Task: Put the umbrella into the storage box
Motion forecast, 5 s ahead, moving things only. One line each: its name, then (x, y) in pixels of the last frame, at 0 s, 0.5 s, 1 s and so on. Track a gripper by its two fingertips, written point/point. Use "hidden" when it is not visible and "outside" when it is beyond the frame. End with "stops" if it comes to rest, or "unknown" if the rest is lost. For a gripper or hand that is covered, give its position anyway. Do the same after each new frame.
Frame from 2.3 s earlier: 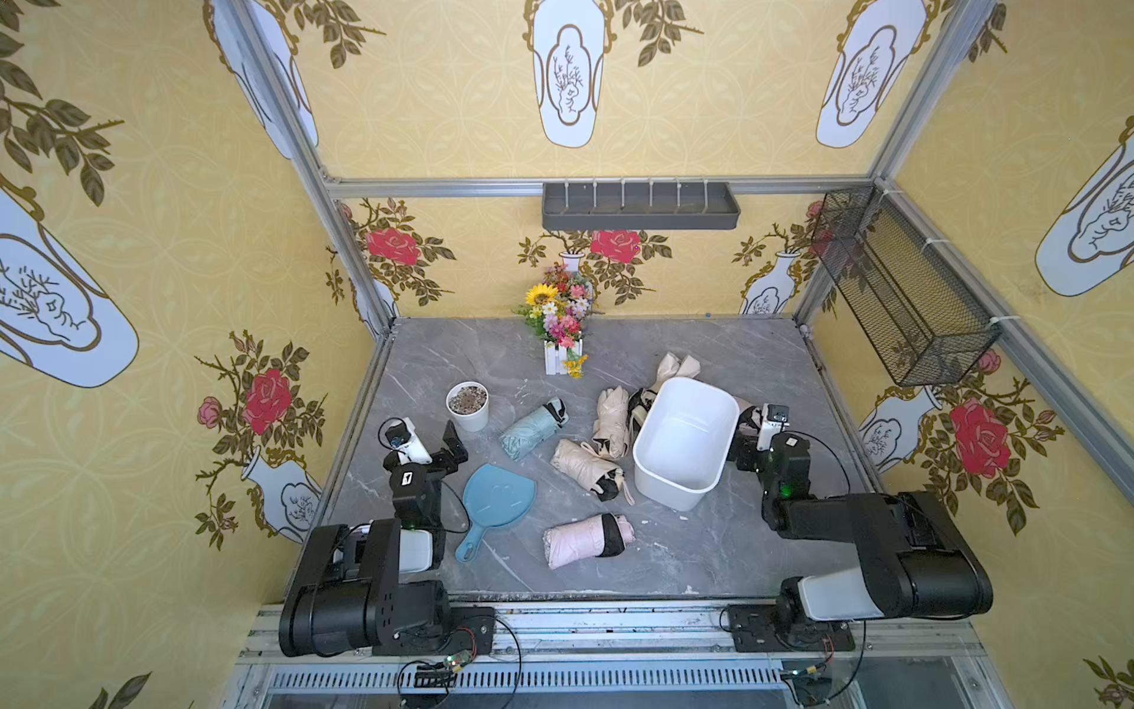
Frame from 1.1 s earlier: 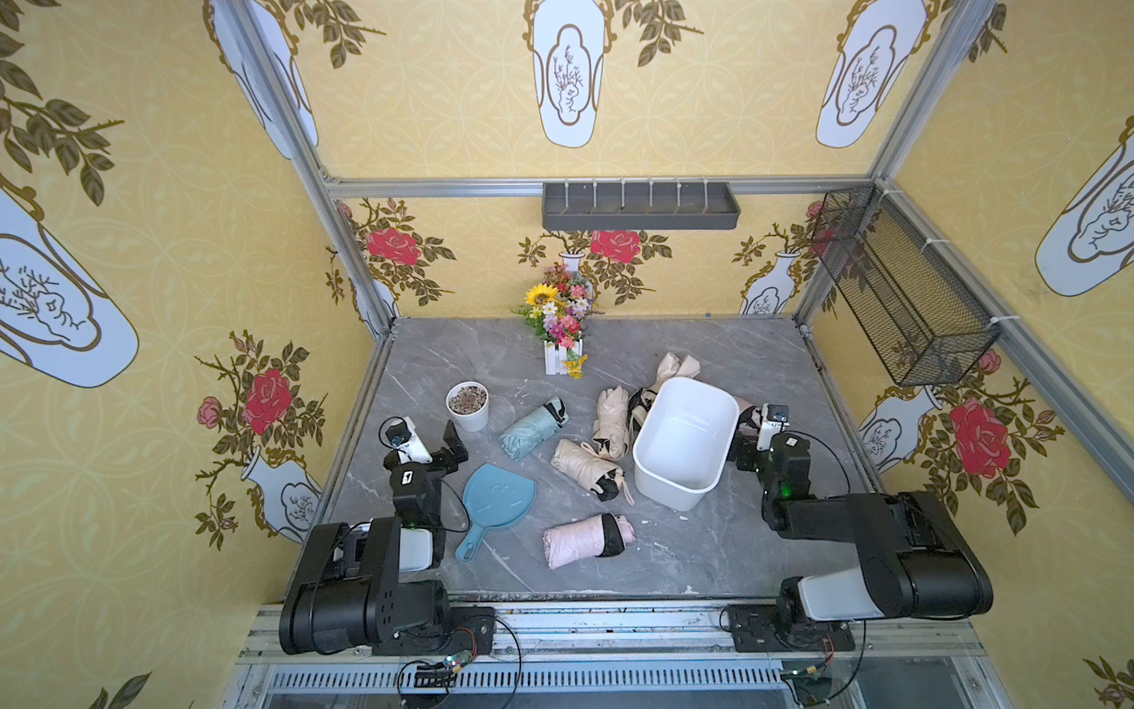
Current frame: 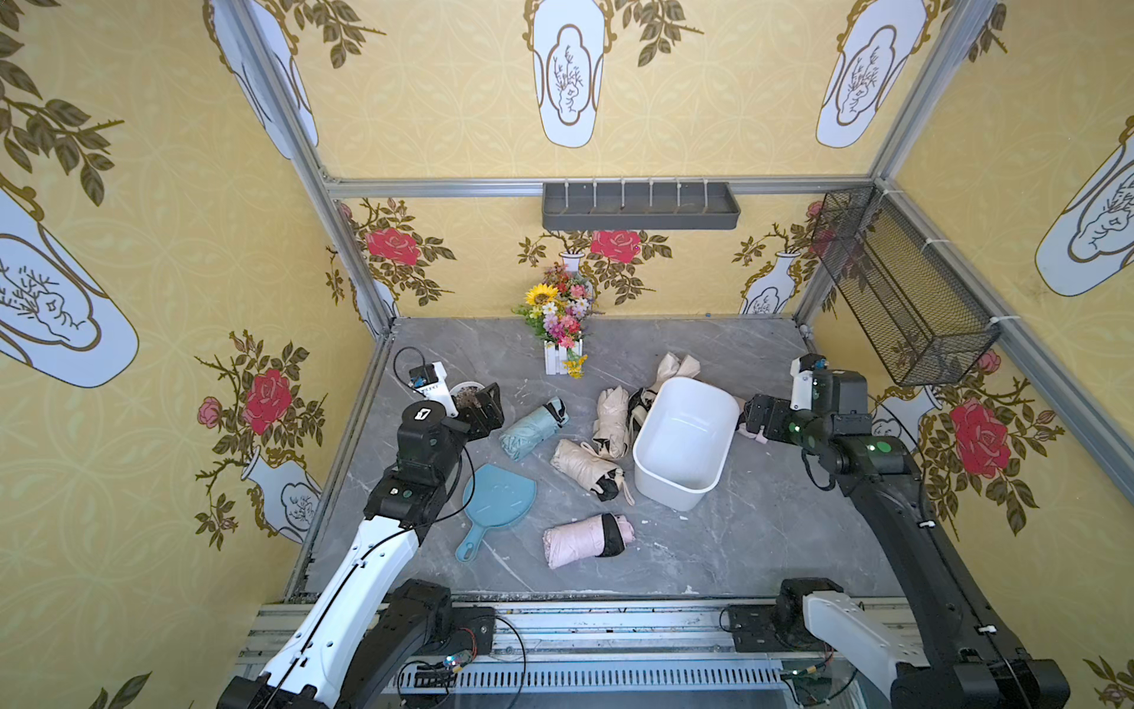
beige folded umbrella: (588, 470) (588, 470) (588, 470) (588, 470) (589, 470) (590, 469) (587, 460) (594, 428) (627, 405) (655, 396) (668, 395)
robot's left gripper: (455, 398)/(496, 386) (497, 434)/(528, 417) (536, 460)/(563, 438) (559, 474)/(582, 452) (571, 478)/(595, 455) (580, 477)/(596, 461) (575, 471)/(587, 459) (575, 428)/(589, 418) (616, 401)/(631, 397) (644, 398)/(657, 397) (659, 394)/(671, 394)
robot's right gripper: (746, 406)/(793, 416) (733, 416)/(772, 426) (709, 429)/(746, 434) (680, 441)/(719, 439) (677, 441)/(718, 440) (678, 440)/(719, 440) (682, 438)/(724, 439) (710, 429)/(751, 440) (696, 426)/(726, 430) (682, 421)/(701, 416) (679, 415)/(694, 412)

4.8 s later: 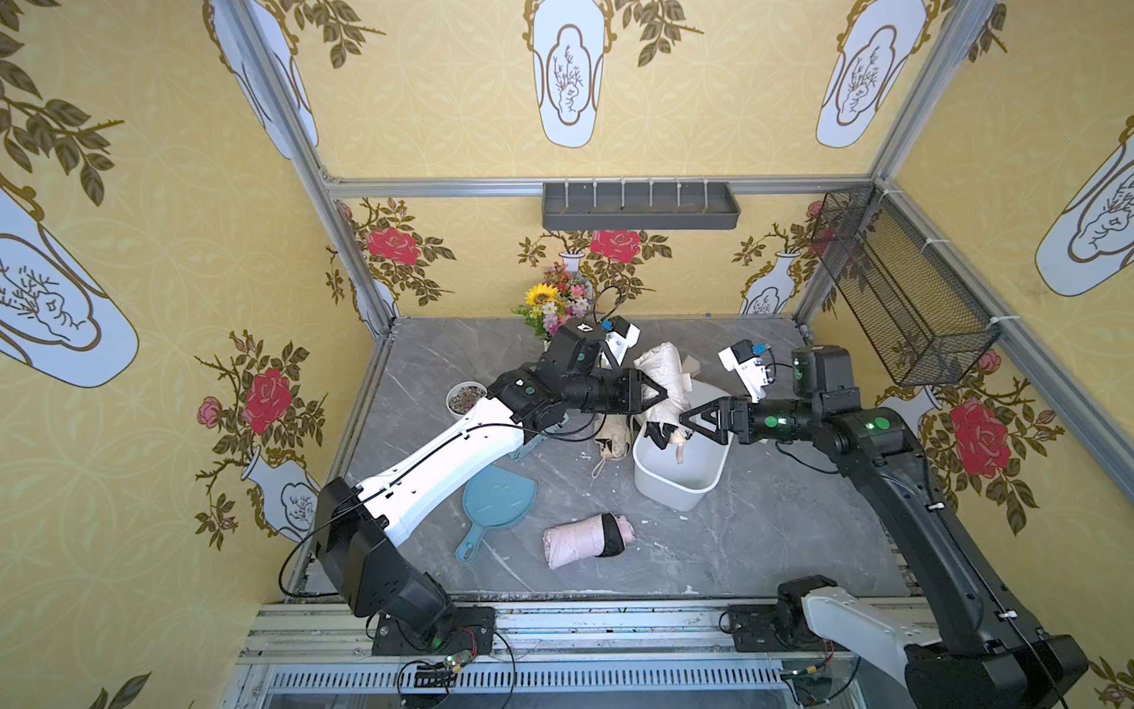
white plastic storage box: (684, 443) (684, 443) (684, 443) (684, 443) (684, 443) (684, 443) (684, 443) (684, 443) (685, 443) (687, 441) (714, 443)
beige folded umbrella: (664, 393) (673, 397) (673, 397) (685, 403) (696, 420) (682, 427) (672, 436) (672, 440) (672, 439) (673, 438) (710, 446)
robot's left gripper: (653, 394)/(666, 394) (664, 397)/(675, 397) (663, 399)/(674, 399) (618, 391)/(641, 388) (579, 424)/(606, 420) (572, 441)/(599, 436) (572, 439)/(598, 434) (569, 440)/(597, 435) (571, 439)/(599, 432) (582, 442)/(609, 436) (590, 447)/(616, 442)
robot's right gripper: (681, 418)/(701, 415) (677, 410)/(688, 409) (680, 411)/(681, 411) (690, 412)/(695, 414) (693, 423)/(700, 429) (674, 426)/(682, 431) (662, 430)/(678, 442) (667, 410)/(694, 426) (762, 408)/(795, 417) (735, 400)/(765, 398) (730, 398)/(759, 395)

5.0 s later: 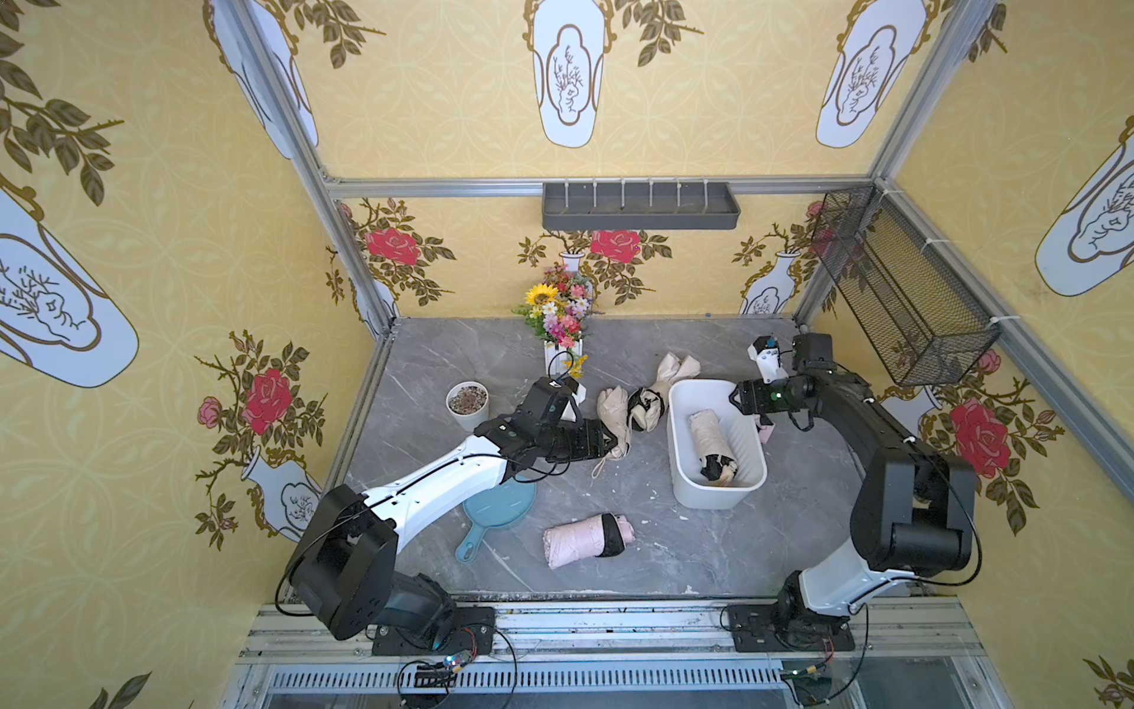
white plastic storage box: (716, 443) (716, 443) (716, 443) (716, 443) (716, 445) (711, 456) (686, 473) stops
beige folded umbrella: (712, 447) (712, 447) (712, 447) (712, 447) (712, 447) (712, 457) (684, 475) stops
robot's left gripper: (590, 446)/(617, 442) (634, 429)/(658, 425) (655, 428)/(676, 422) (672, 431)/(687, 426) (675, 431)/(681, 429) (670, 437)/(673, 436) (643, 453)/(648, 452) (639, 453)/(644, 452) (624, 442)/(652, 436) (600, 447)/(627, 439) (584, 454)/(610, 445)
robot's right gripper: (731, 399)/(760, 395) (758, 381)/(789, 390) (757, 397)/(788, 410) (753, 407)/(784, 421) (760, 405)/(790, 420) (762, 410)/(791, 426) (752, 403)/(781, 411) (722, 402)/(750, 400) (711, 397)/(738, 389) (708, 407)/(729, 401) (731, 408)/(744, 408)

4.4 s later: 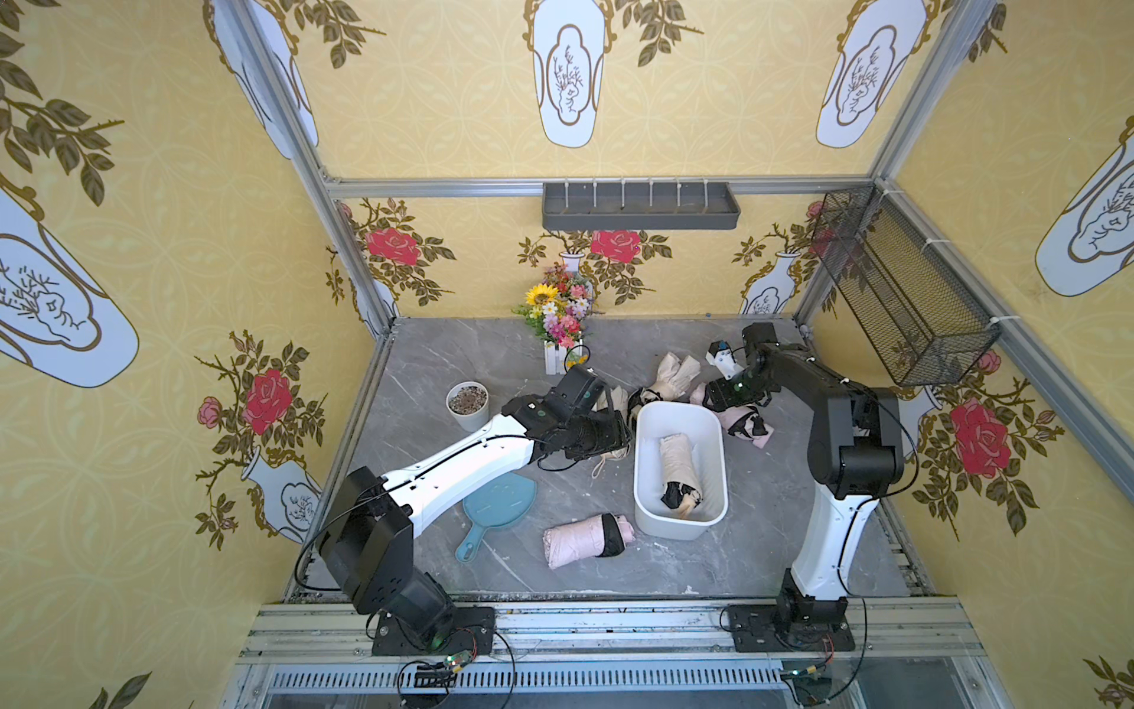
pink folded umbrella: (732, 413) (745, 412) (758, 411) (715, 435) (682, 454) (667, 463) (655, 464) stops
robot's left gripper: (604, 446)/(631, 437) (587, 452)/(613, 444) (574, 457)/(600, 448) (571, 462)/(596, 454) (574, 463)/(598, 454) (573, 466)/(597, 457) (572, 468)/(597, 459) (566, 470)/(589, 462) (575, 488)/(600, 497) (577, 504)/(600, 529) (578, 518)/(601, 547)
robot's right gripper: (706, 406)/(729, 399) (727, 409)/(740, 408) (751, 390)/(764, 394) (716, 403)/(728, 409) (680, 426)/(692, 433) (668, 435)/(679, 442) (647, 422)/(675, 436) (672, 431)/(702, 440) (706, 419)/(735, 433) stops

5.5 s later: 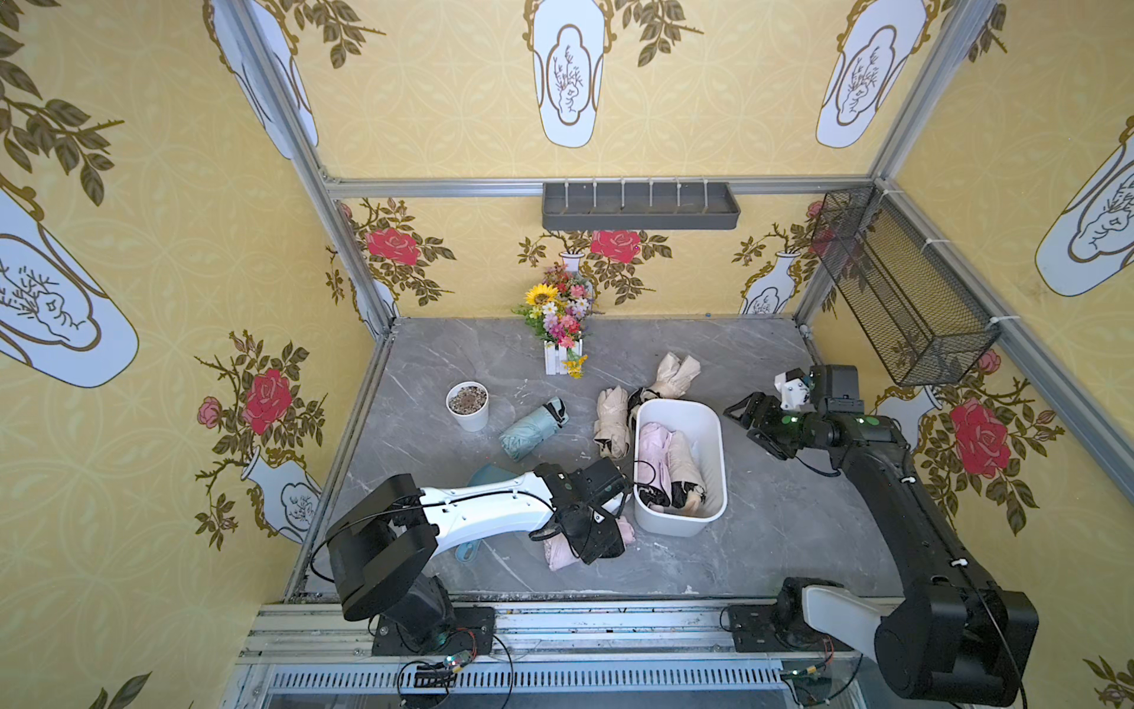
pink folded umbrella: (587, 541) (585, 537) (584, 534) (584, 519) (602, 461) (659, 440) (691, 446) (689, 451) (689, 456) stops
robot's left gripper: (580, 522)/(602, 550) (590, 532)/(598, 542) (590, 532)/(596, 539) (585, 514)/(591, 522) (599, 442)/(608, 446) (654, 429)/(663, 426) (685, 432)/(693, 429) (682, 444)/(690, 440) (672, 444)/(698, 433) (636, 429)/(669, 418) (559, 436)/(592, 425)
robot's right gripper: (726, 412)/(748, 433) (731, 409)/(751, 431) (733, 408)/(753, 431) (735, 408)/(757, 430) (730, 416)/(752, 437) (727, 425)/(750, 445) (734, 421)/(757, 443) (746, 418)/(768, 441) (745, 420)/(767, 442) (730, 423)/(757, 438) (703, 428)/(731, 434)

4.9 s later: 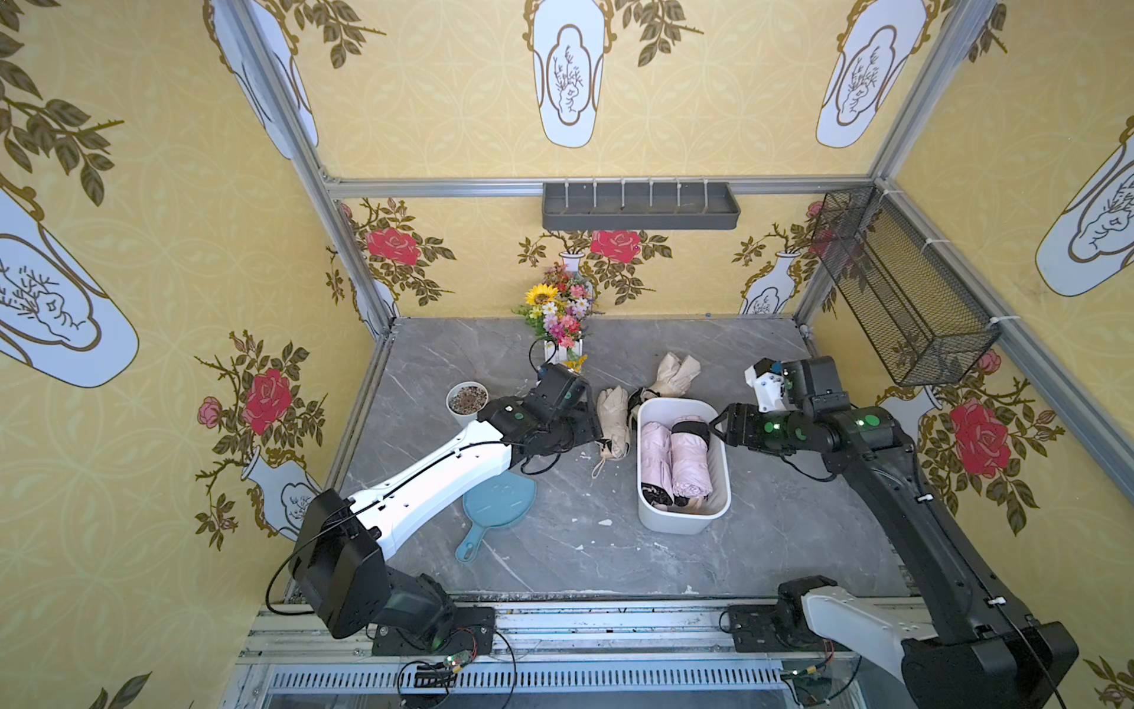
beige folded umbrella: (611, 424) (611, 424) (612, 424) (614, 424) (601, 425) (598, 426) (614, 425) (628, 420) (643, 415) (673, 450) (665, 460)
robot's left gripper: (567, 435)/(600, 424) (575, 429)/(605, 418) (596, 416)/(625, 406) (611, 417)/(623, 413) (598, 417)/(605, 414) (587, 414)/(594, 411) (617, 413)/(622, 411) (632, 409)/(636, 406) (626, 407)/(638, 399) (571, 423)/(597, 414) (558, 438)/(587, 428)
robot's right gripper: (710, 427)/(738, 434) (662, 430)/(696, 432) (664, 414)/(700, 420) (686, 407)/(720, 418) (685, 413)/(717, 423) (669, 433)/(690, 440) (642, 433)/(656, 438) (629, 431)/(638, 434) (638, 428)/(641, 429) (677, 461)/(685, 462) (656, 470)/(664, 471)

